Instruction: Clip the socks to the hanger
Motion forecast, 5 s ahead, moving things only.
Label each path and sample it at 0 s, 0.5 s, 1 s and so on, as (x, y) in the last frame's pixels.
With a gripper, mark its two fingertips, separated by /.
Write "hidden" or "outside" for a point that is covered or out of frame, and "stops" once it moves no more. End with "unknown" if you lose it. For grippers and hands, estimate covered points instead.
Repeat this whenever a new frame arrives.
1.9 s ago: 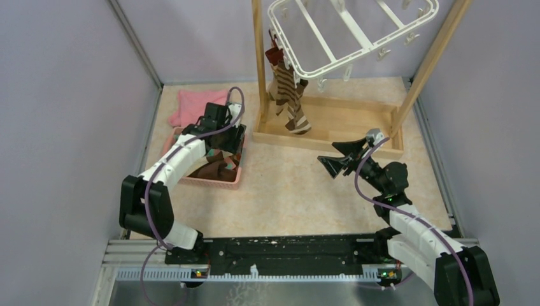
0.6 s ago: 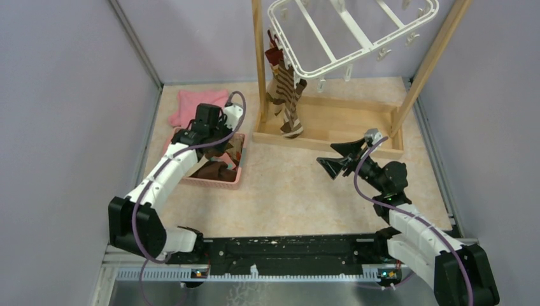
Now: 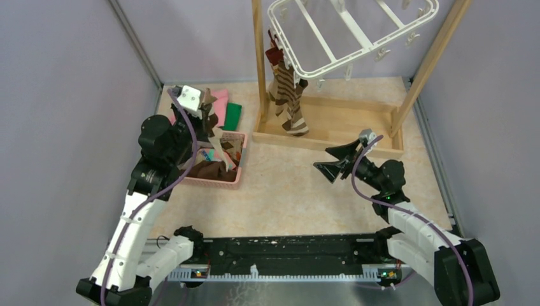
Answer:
brown and cream striped sock: (216, 138) (242, 147) (259, 175) (268, 190) (272, 197) (272, 197) (273, 196) (273, 194) (274, 194) (295, 182) (296, 182)
robot's left gripper: (210, 104)/(210, 104) (249, 138)/(249, 138) (264, 169)/(264, 169) (281, 190)/(281, 190) (282, 190)/(282, 190) (283, 189)/(283, 189) (282, 188)/(282, 188) (282, 188)/(282, 188) (283, 187)/(282, 189) (268, 158)/(274, 186) (278, 161)/(282, 186)
robot's right gripper: (314, 162)/(325, 149) (299, 174)/(307, 154) (295, 182)/(300, 156) (287, 179)/(289, 154) (283, 189)/(283, 166) (284, 191)/(284, 168) (285, 193)/(284, 170) (285, 190)/(284, 174) (284, 182)/(284, 181) (294, 171)/(294, 171) (308, 170)/(308, 169)

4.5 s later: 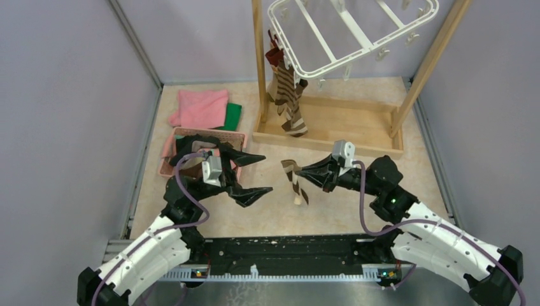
robot's left gripper: (266, 158)/(273, 186) (279, 161)/(283, 186) (292, 157)/(292, 181) (297, 164)/(296, 172) (296, 165)/(294, 175) (295, 163)/(295, 167) (295, 167)/(294, 171) (293, 165)/(293, 165) (289, 164)/(289, 164) stops
robot's right gripper: (295, 170)/(296, 170) (309, 170)/(309, 170) (302, 173)/(303, 172) (301, 169)/(301, 168) (303, 165)/(303, 165) (303, 165)/(303, 164) (303, 165)/(303, 165) (304, 167)/(307, 158) (327, 123)/(346, 104) (320, 111)/(331, 87) (318, 104)/(328, 82)

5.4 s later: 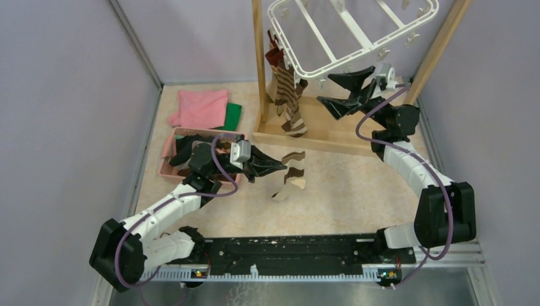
brown and cream striped sock: (292, 175) (291, 175) (291, 175) (291, 176) (291, 175) (291, 175) (291, 175) (291, 175) (294, 167) (303, 145) (311, 129)
robot's left gripper: (287, 166)/(287, 166) (287, 166)/(287, 166) (287, 167)/(287, 167) (286, 167)/(286, 167) (286, 167)/(286, 167) (286, 167)/(286, 167) (286, 168)/(286, 168) (286, 168)/(286, 168) (288, 156)/(288, 156) (301, 123)/(301, 123) (309, 112)/(309, 112)
robot's right gripper: (319, 95)/(329, 75) (317, 89)/(326, 70) (313, 87)/(321, 70) (312, 84)/(319, 67) (311, 85)/(318, 68) (311, 82)/(317, 71) (312, 80)/(316, 72) stops

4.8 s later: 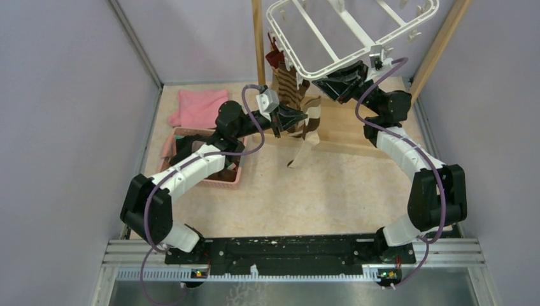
brown and cream striped sock: (310, 130) (315, 128) (319, 126) (319, 124) (318, 123) (319, 123) (319, 123) (315, 122) (309, 116) (312, 114) (312, 111)
robot's left gripper: (307, 115)/(307, 115) (313, 110)/(313, 110) (317, 107)/(317, 107) (317, 105)/(317, 105) (318, 103)/(318, 103) (318, 101)/(318, 101) (319, 102)/(319, 102) (318, 99)/(319, 103) (300, 106)/(306, 120) (271, 141)/(282, 157) (246, 145)/(265, 162)
robot's right gripper: (313, 78)/(314, 74) (313, 79)/(314, 75) (313, 79)/(314, 75) (313, 79)/(314, 76) (313, 80)/(314, 76) (313, 80)/(314, 76) (313, 82)/(314, 74) (313, 89)/(318, 71) (317, 109)/(326, 89) (321, 145)/(330, 128) (322, 163)/(333, 147)

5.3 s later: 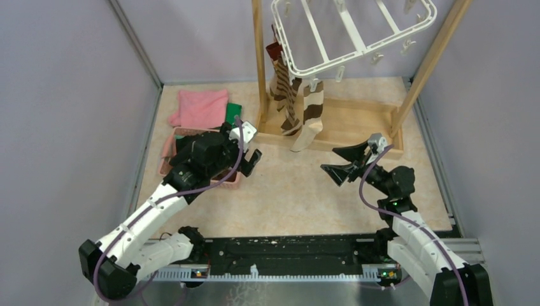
robot's left gripper: (239, 140)/(259, 158) (229, 144)/(247, 161) (229, 145)/(247, 161) (223, 146)/(240, 162) (219, 148)/(232, 159) (217, 154)/(229, 164) (218, 166)/(218, 166) (200, 134)/(200, 134) (206, 127)/(206, 127) (202, 134)/(202, 134) (172, 133)/(172, 133)

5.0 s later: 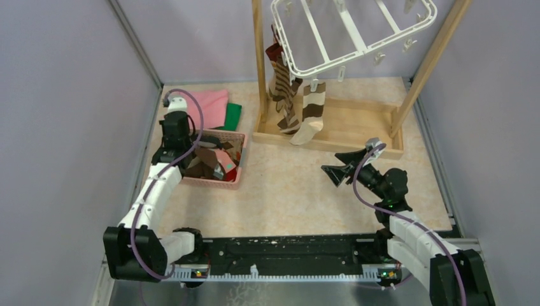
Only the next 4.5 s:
robot's left gripper: (170, 133)/(170, 133) (191, 127)/(191, 127) (217, 152)/(217, 152) (210, 150)/(225, 153) (192, 136)/(212, 141) (196, 143)/(196, 143) (182, 123)/(182, 123) (186, 138)/(187, 139) (193, 127)/(215, 133) (206, 155)/(225, 167)

